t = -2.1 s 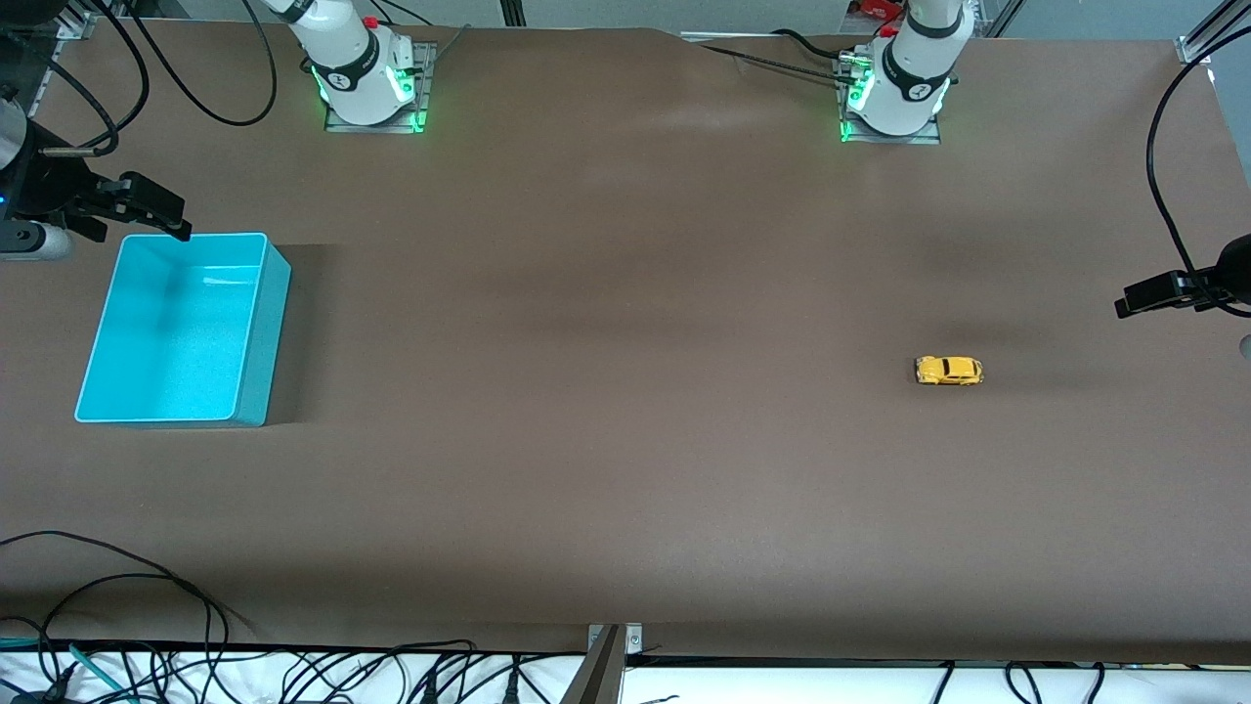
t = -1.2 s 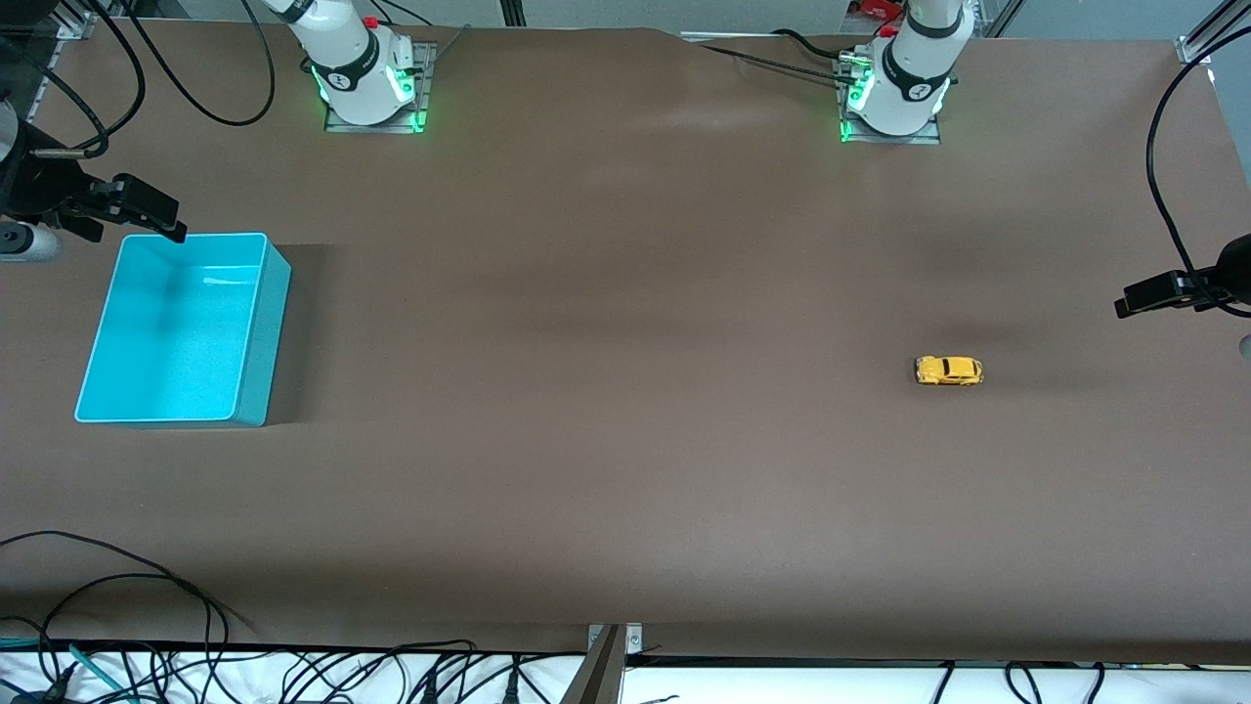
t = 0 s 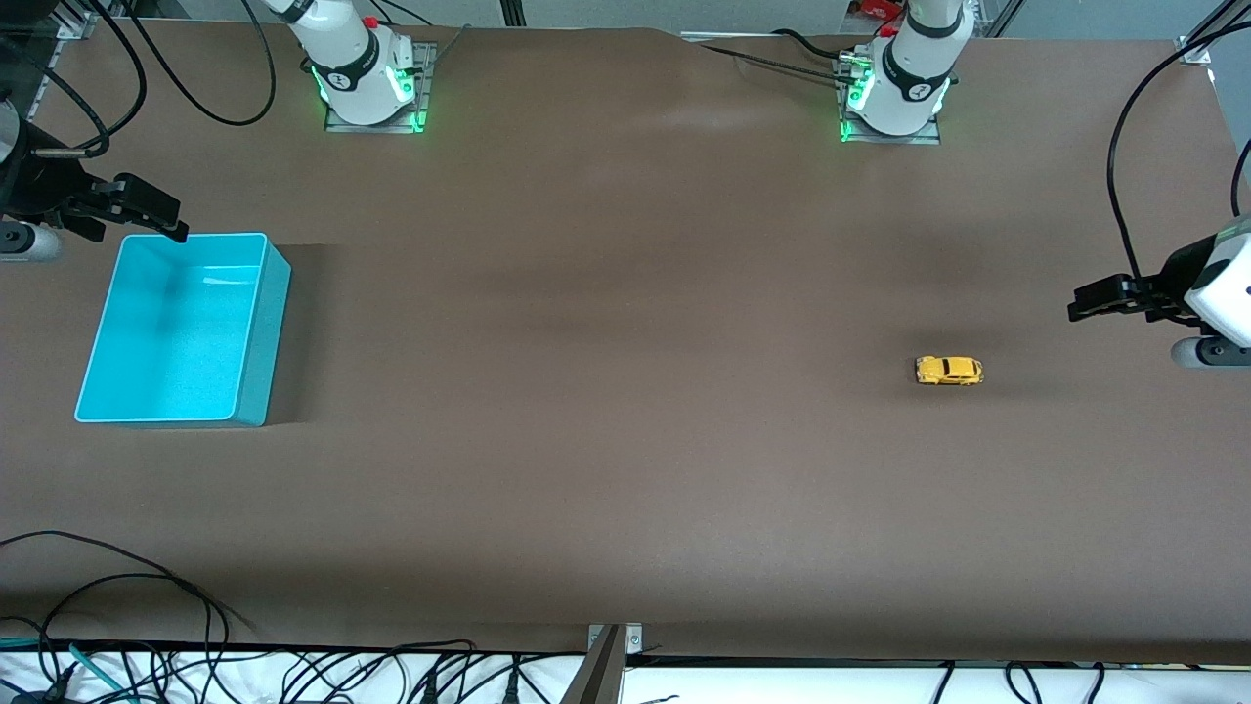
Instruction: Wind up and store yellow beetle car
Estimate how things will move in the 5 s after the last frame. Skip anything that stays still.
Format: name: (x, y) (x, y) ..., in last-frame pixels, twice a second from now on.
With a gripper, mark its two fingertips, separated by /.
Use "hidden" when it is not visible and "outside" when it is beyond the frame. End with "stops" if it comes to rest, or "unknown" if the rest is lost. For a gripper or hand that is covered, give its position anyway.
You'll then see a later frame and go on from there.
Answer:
yellow beetle toy car: (948, 370) (948, 370) (948, 370) (948, 370) (948, 370) (948, 370) (948, 370) (948, 370) (941, 368) (915, 364) (879, 352)
robot's left gripper: (1075, 313)/(1145, 313) (1075, 312)/(1146, 312) (1069, 312)/(1135, 304) (1052, 360)/(1096, 319) (1036, 393)/(1047, 338) (1011, 402)/(1008, 347) (973, 395)/(966, 344) (956, 389)/(949, 339) (949, 380)/(944, 348) (925, 375)/(923, 352) (877, 364)/(878, 341)

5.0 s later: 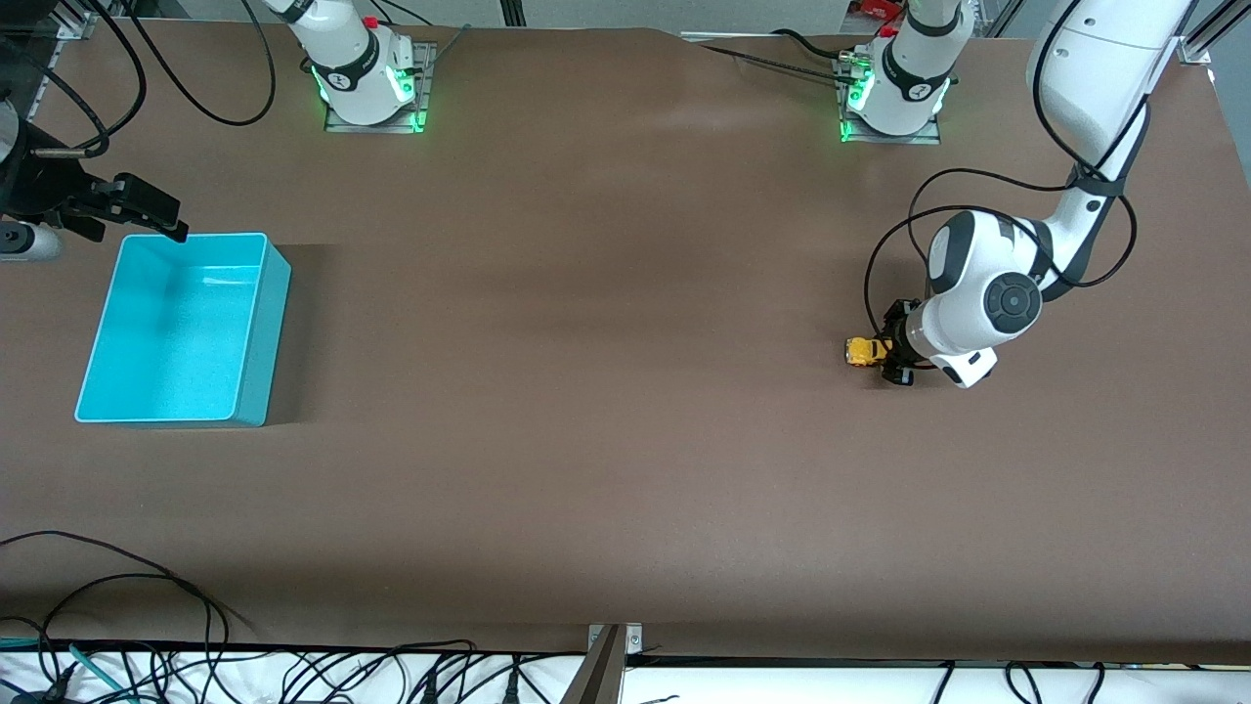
yellow beetle toy car: (878, 352) (894, 355) (926, 359) (960, 361) (986, 362) (996, 362) (999, 362) (999, 362) (981, 362) (832, 363) (609, 365)
robot's left gripper: (876, 364)/(877, 341) (888, 366)/(888, 343) (927, 371)/(926, 348) (963, 373)/(960, 350) (989, 373)/(986, 350) (1000, 374)/(998, 351) (1000, 373)/(998, 351) (1000, 374)/(998, 350) (987, 384)/(984, 342) (994, 391)/(991, 344) (1025, 400)/(1021, 350)

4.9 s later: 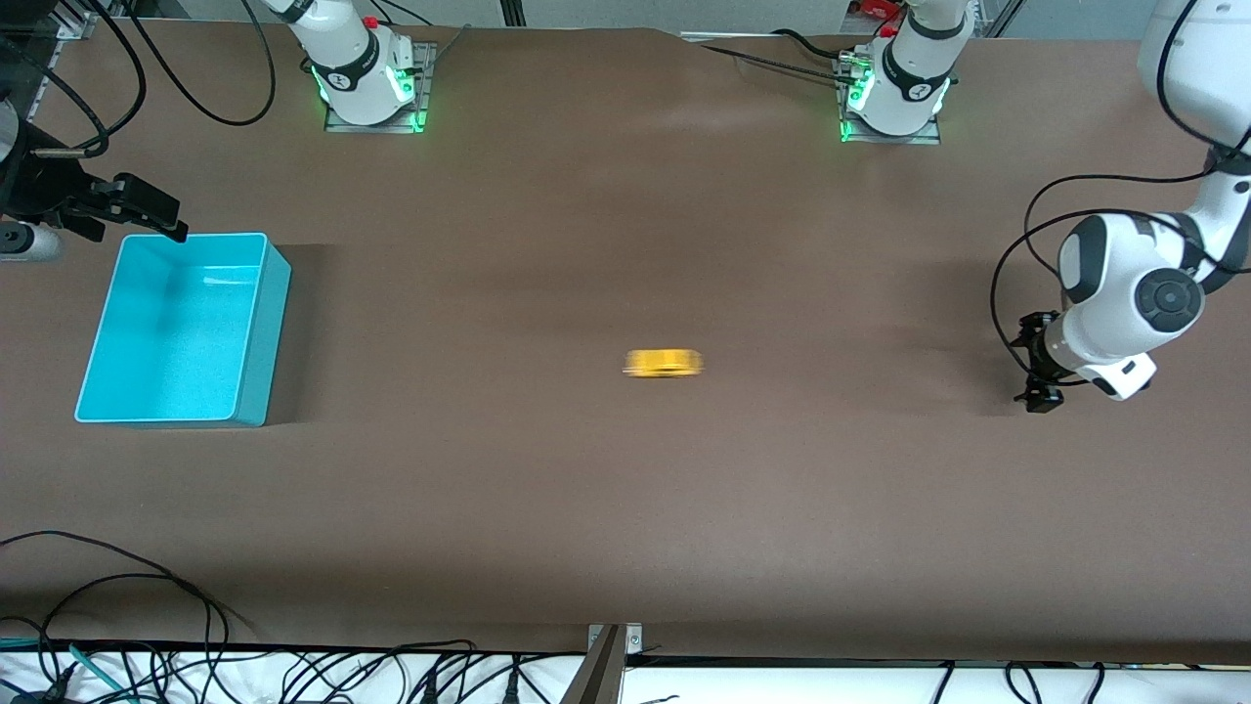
yellow beetle toy car: (663, 364) (331, 372) (299, 372) stops
robot's left gripper: (1019, 399)/(1015, 348) (1058, 400)/(1064, 346) (1074, 397)/(1099, 346) (1089, 389)/(1130, 344) (1090, 388)/(1135, 347) (1109, 370)/(1172, 346) (1104, 356)/(1175, 342) (1086, 342)/(1161, 334) stops
robot's right gripper: (104, 234)/(180, 235) (105, 234)/(180, 235) (108, 234)/(184, 234) (123, 236)/(198, 235) (145, 249)/(218, 246) (167, 266)/(237, 263) (193, 314)/(258, 300) (218, 334)/(272, 300) (245, 367)/(275, 317) (273, 391)/(285, 340) (292, 387)/(300, 339)

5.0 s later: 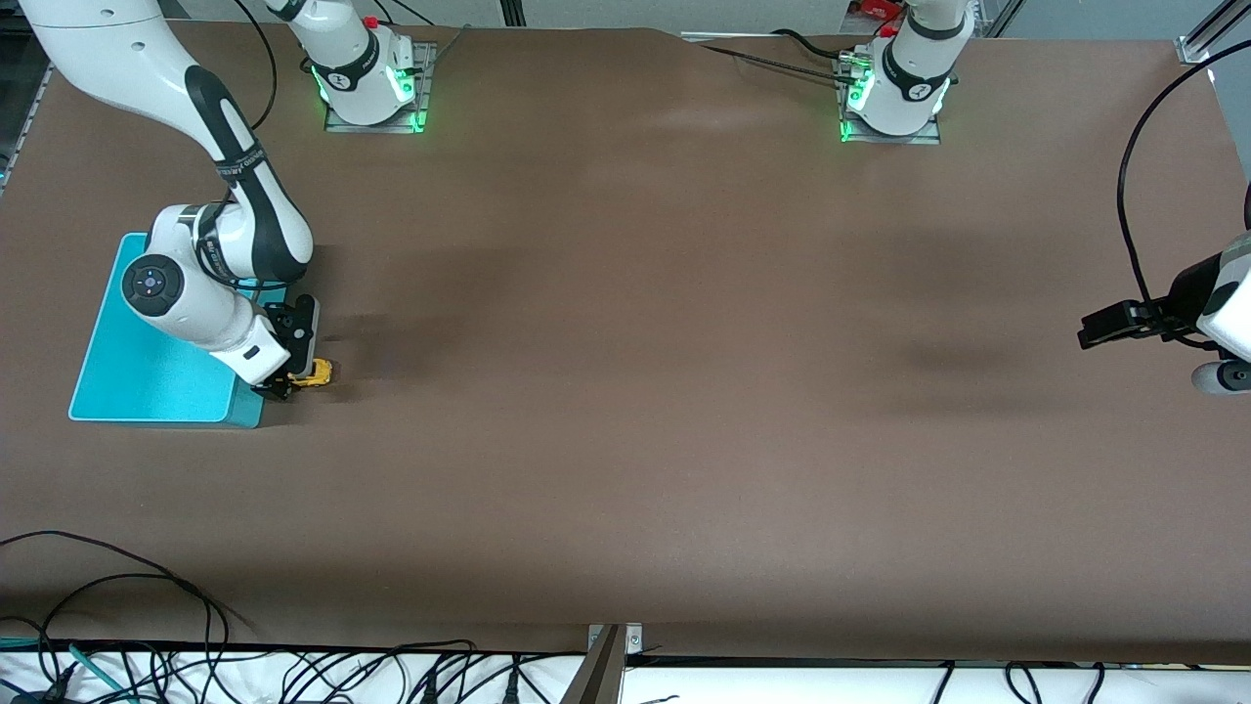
yellow beetle toy car: (299, 372) (301, 372) (304, 372) (277, 365) (201, 347) (162, 335) (178, 337) (193, 339) stops
robot's right gripper: (293, 387)/(300, 339) (290, 388)/(295, 347) (298, 383)/(300, 360) (277, 383)/(279, 356) (166, 355)/(175, 328) (168, 339)/(178, 316) (188, 341)/(197, 318) (172, 359)/(192, 312) (135, 344)/(166, 293) (127, 311)/(176, 268) (127, 251)/(204, 235)

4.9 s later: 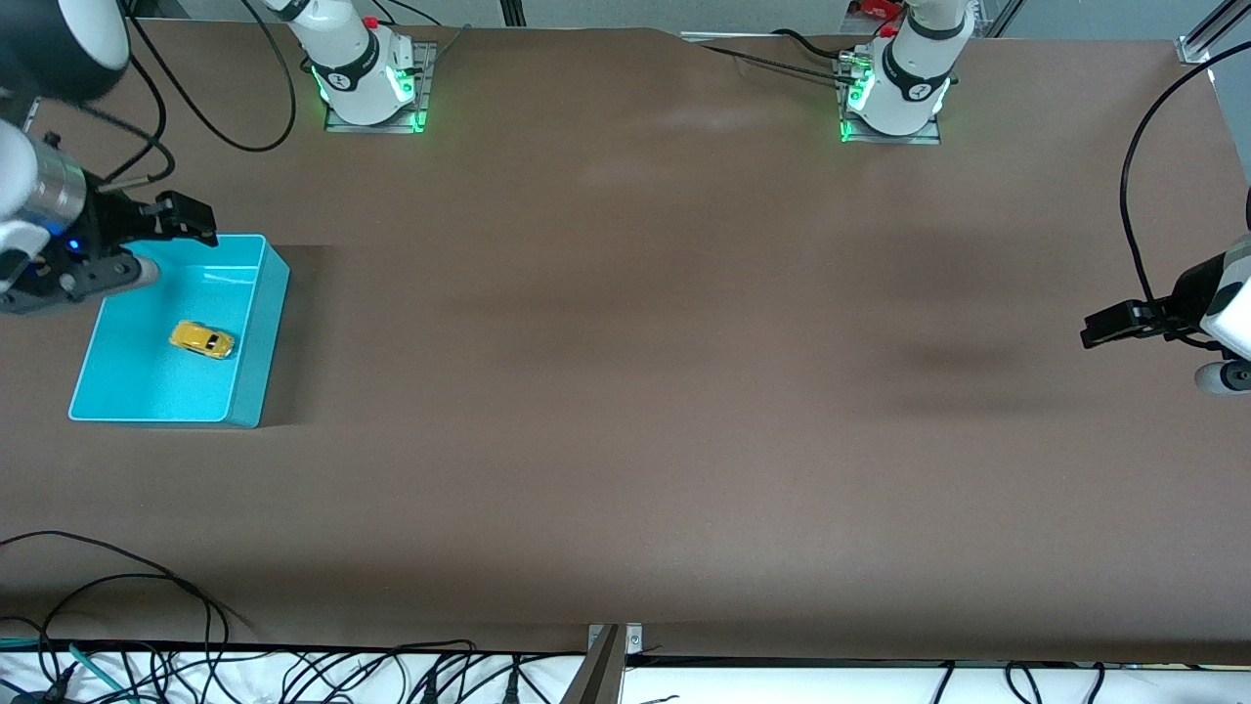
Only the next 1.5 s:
robot's right gripper: (133, 258)/(208, 239) (88, 227)/(165, 228) (66, 250)/(139, 254) (78, 234)/(151, 237)

